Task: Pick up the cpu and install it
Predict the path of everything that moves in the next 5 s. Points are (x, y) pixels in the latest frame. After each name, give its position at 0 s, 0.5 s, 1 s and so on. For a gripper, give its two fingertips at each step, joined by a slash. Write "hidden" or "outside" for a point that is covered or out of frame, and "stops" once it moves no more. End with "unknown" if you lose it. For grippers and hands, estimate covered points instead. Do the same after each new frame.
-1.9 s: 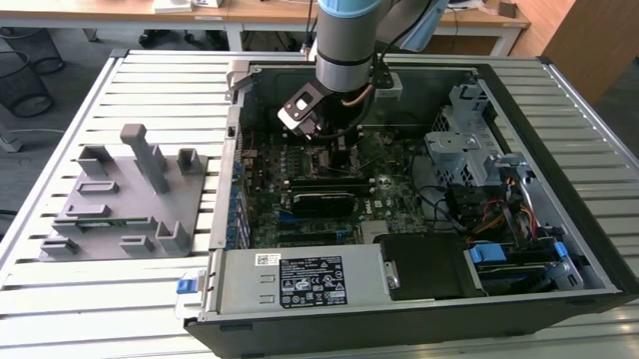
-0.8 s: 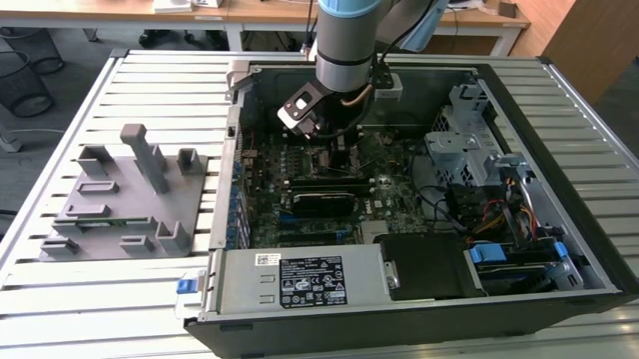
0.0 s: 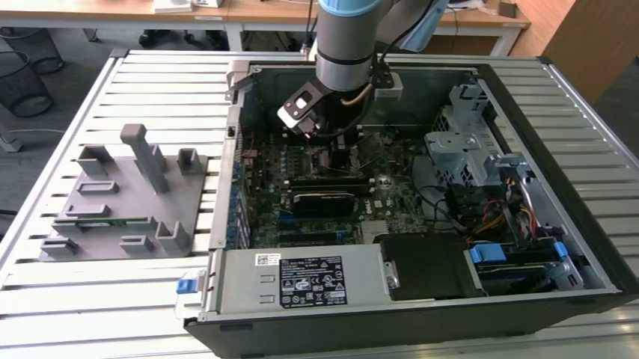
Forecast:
gripper: (335, 179)/(332, 159) (335, 179)/(332, 159) (334, 178)/(332, 161) (335, 178)/(332, 161) (335, 180)/(332, 159) (335, 179)/(332, 159) (335, 178)/(332, 158) (335, 174)/(333, 159) (334, 168)/(333, 163) stops

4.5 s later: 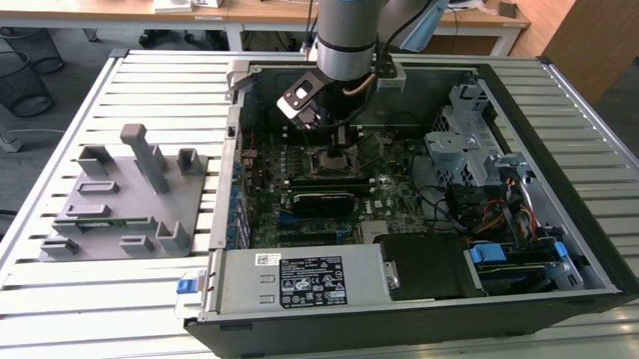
gripper: (334, 164)/(334, 164) (334, 163)/(334, 163) (334, 162)/(334, 162) (334, 159)/(334, 159) (335, 156)/(335, 156) (335, 153)/(335, 153) (335, 151)/(335, 151) (336, 150)/(336, 149) (337, 143)/(337, 143) (338, 145)/(338, 144) (347, 146)/(347, 146)

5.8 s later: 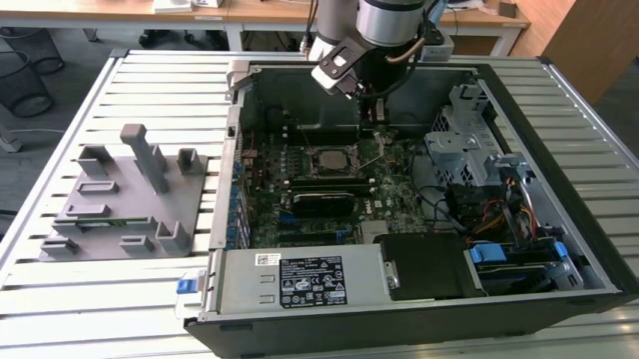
gripper: (364, 146)/(364, 146) (368, 146)/(367, 146) (373, 146)/(373, 146) (376, 146)/(376, 146) (381, 147)/(380, 147) (382, 147)/(382, 146) (383, 145)/(383, 145) (387, 146)/(387, 145) (390, 146)/(390, 146) stops

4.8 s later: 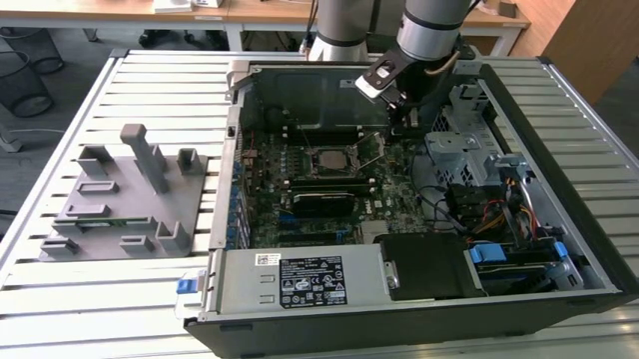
metal CPU socket load plate: (369, 150) (368, 149) (363, 150) (352, 153) (341, 157) (332, 160) stops
gripper: (391, 149)/(391, 149) (389, 150)/(389, 150) (381, 151)/(381, 151) (370, 151)/(370, 151) (359, 152)/(359, 151) (348, 152)/(348, 152) (343, 153)/(342, 153) (339, 155)/(339, 155) (334, 159)/(334, 158) (330, 162)/(330, 162) (325, 164)/(325, 163)

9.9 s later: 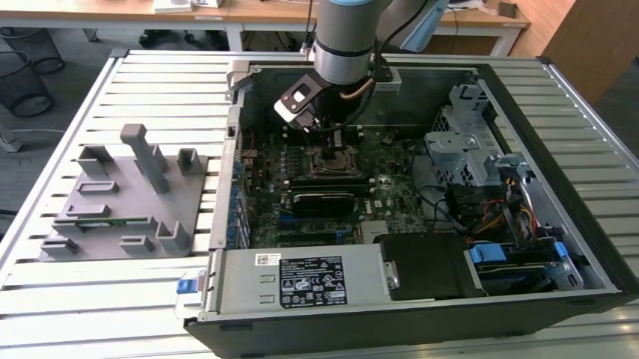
gripper: (328, 167)/(328, 166) (329, 166)/(329, 166) (329, 165)/(329, 165) (329, 162)/(329, 161) (330, 155)/(330, 155) (331, 149)/(331, 148) stops

